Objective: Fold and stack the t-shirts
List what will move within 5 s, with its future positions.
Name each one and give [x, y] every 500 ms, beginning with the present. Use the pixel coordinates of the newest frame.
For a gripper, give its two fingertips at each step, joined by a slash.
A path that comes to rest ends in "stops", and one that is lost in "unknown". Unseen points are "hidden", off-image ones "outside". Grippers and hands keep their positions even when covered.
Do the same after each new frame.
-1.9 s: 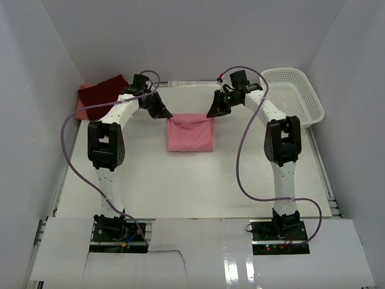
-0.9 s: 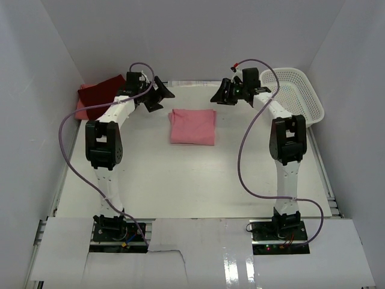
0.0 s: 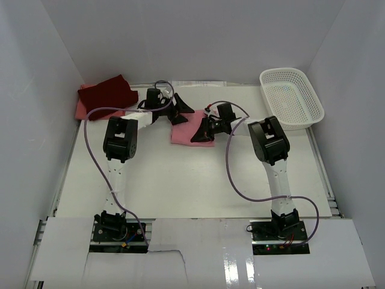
pink t-shirt: [193, 128] [193, 127] [193, 127] [189, 129] [186, 131] [186, 131] [191, 131] [178, 113] [144, 91] [120, 90] [111, 95]
robot's left gripper: [187, 120]/[194, 112] [185, 113]/[194, 104] [191, 124]/[208, 120] [167, 134]/[184, 128] [160, 128]/[176, 121] [163, 131]/[178, 124] [176, 130]/[176, 130] [167, 107]/[167, 107] [123, 72]/[123, 72] [108, 81]/[108, 81] [83, 100]/[90, 89]
robot's right gripper: [191, 141]/[191, 141] [191, 131]/[193, 133] [211, 118]/[216, 119] [224, 128]/[230, 129] [224, 132]/[230, 132] [224, 132]/[230, 133] [224, 132]/[230, 133] [225, 132]/[231, 133] [224, 136]/[230, 137] stops

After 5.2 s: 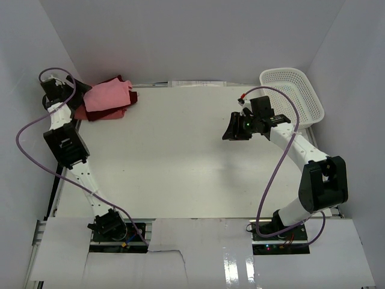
pink t-shirt: [108, 96] [130, 99] [155, 103] [157, 104] [157, 104] [165, 109] [174, 114] [175, 114] stops
robot's left gripper: [84, 99]/[92, 87] [120, 85]/[135, 77] [102, 103]/[120, 95] [150, 113]/[166, 111] [157, 109]/[174, 110] [164, 115]/[180, 111] [186, 112]/[201, 104] [159, 88]/[174, 79] [175, 104]/[184, 96] [180, 88]/[187, 81] [188, 94]/[193, 88]
robot's right gripper: [223, 138]/[229, 138] [222, 138]/[228, 139] [222, 138]/[228, 138] [220, 138]/[226, 138] [219, 138]/[225, 138] [218, 139]/[224, 139] [217, 139]/[223, 139] [200, 115]/[202, 115] [188, 114]/[188, 114] [189, 118]/[189, 118] [190, 119]/[190, 119]

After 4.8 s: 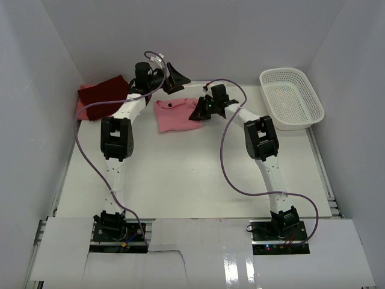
pink t-shirt: [177, 115] [178, 115] [179, 115] [181, 116] [181, 117] [182, 118] [183, 119] [184, 119] [185, 120] [168, 104] [150, 89]
robot's left gripper: [185, 87]/[190, 81] [190, 101]/[195, 93] [192, 101]/[197, 95] [187, 86]/[194, 80] [142, 90]/[155, 81] [145, 128]/[157, 119] [158, 126]/[169, 116] [173, 124]/[179, 118] [178, 122]/[178, 122] [163, 105]/[163, 105] [148, 80]/[148, 80]
robot's right gripper: [190, 119]/[190, 119] [190, 119]/[190, 119] [191, 121]/[191, 121] [192, 123]/[192, 123] [193, 124]/[193, 124] [194, 125]/[194, 125] [194, 125]/[194, 125] [194, 125]/[194, 125] [196, 123]/[201, 124] [213, 110]/[219, 111] [215, 124]/[220, 124]

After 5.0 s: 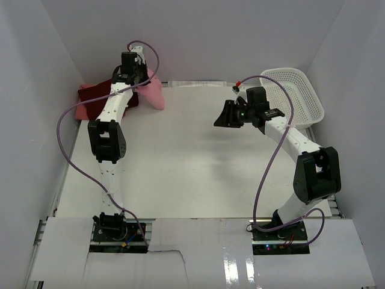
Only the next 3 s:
pink t-shirt: [149, 88] [132, 90] [115, 92] [107, 94] stops
robot's left gripper: [147, 79]/[147, 79] [115, 76]/[115, 76] [104, 90]/[104, 90] [82, 95]/[99, 89] [78, 82]/[97, 76] [90, 128]/[111, 119] [95, 135]/[116, 126]
robot's right gripper: [215, 124]/[220, 124] [218, 124]/[223, 124] [217, 129]/[222, 129] [216, 132]/[222, 132] [215, 134]/[221, 134] [226, 131]/[236, 128] [229, 134]/[240, 132]

